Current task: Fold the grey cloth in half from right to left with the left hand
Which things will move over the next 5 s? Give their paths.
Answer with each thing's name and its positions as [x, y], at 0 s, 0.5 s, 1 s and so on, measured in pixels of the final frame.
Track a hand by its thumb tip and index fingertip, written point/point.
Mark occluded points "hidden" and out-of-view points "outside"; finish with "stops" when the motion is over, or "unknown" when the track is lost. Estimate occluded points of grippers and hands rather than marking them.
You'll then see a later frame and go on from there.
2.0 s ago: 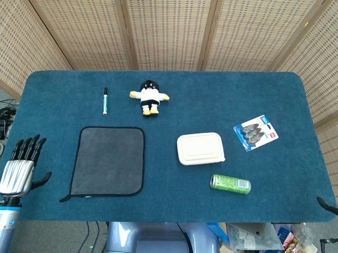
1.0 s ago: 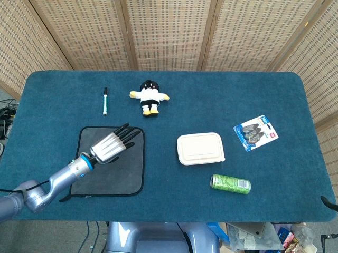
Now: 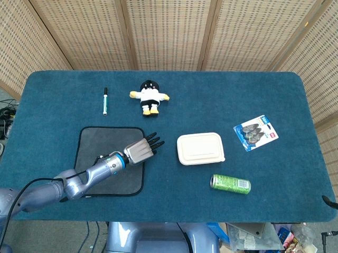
grey and green cloth: [108, 161] [108, 161] [108, 161] [107, 161] [107, 161] [106, 161] [101, 161] [98, 161] [95, 161] [93, 161] [92, 161]
left robot hand: [146, 154]/[156, 152] [145, 154]/[153, 153] [143, 154]/[149, 153] [142, 154]/[145, 153] [142, 154]/[145, 153] [136, 153]/[140, 151] [118, 151]/[122, 150] [103, 151]/[108, 149] [92, 153]/[97, 151] [85, 153]/[90, 152] [80, 153]/[85, 152]

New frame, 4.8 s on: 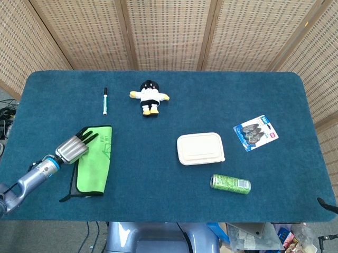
left robot hand: [81, 153]/[86, 152] [80, 152]/[84, 151] [79, 152]/[83, 151] [77, 152]/[82, 151] [73, 156]/[80, 151] [70, 172]/[81, 161] [71, 190]/[80, 176] [72, 194]/[78, 184] [75, 194]/[80, 186] [77, 192]/[82, 186] [78, 190]/[82, 185]

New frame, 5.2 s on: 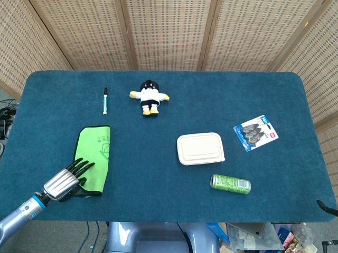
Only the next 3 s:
left robot hand: [78, 190]/[82, 185] [73, 192]/[76, 188] [71, 195]/[78, 187] [65, 190]/[79, 166] [65, 180]/[73, 151] [73, 192]/[84, 164] [68, 184]/[73, 157]

